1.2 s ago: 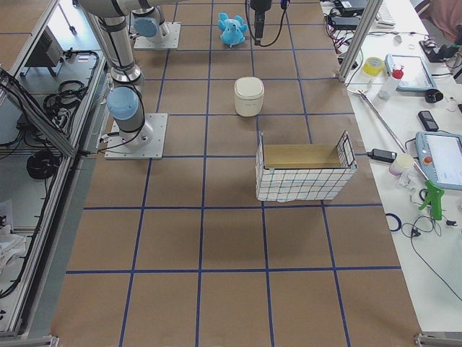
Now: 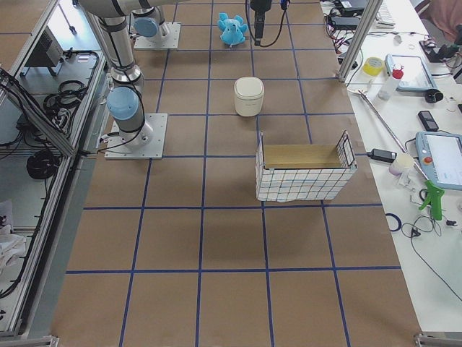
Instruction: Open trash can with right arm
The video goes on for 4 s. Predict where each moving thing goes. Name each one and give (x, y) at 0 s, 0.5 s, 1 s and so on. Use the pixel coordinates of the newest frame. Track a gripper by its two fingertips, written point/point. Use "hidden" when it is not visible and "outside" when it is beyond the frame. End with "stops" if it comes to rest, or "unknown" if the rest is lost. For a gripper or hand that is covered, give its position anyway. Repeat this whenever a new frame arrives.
cream trash can lid: (249, 87) (249, 87) (249, 87) (249, 87) (249, 87) (249, 87) (249, 84) (249, 79) (248, 75)
black robot gripper: (258, 45)/(258, 44) (258, 45)/(258, 44) (257, 47)/(257, 46) (254, 53)/(254, 52) (252, 61)/(252, 60) (250, 78)/(250, 77) (252, 79)/(252, 78) (255, 73)/(255, 72) (257, 66)/(257, 66)

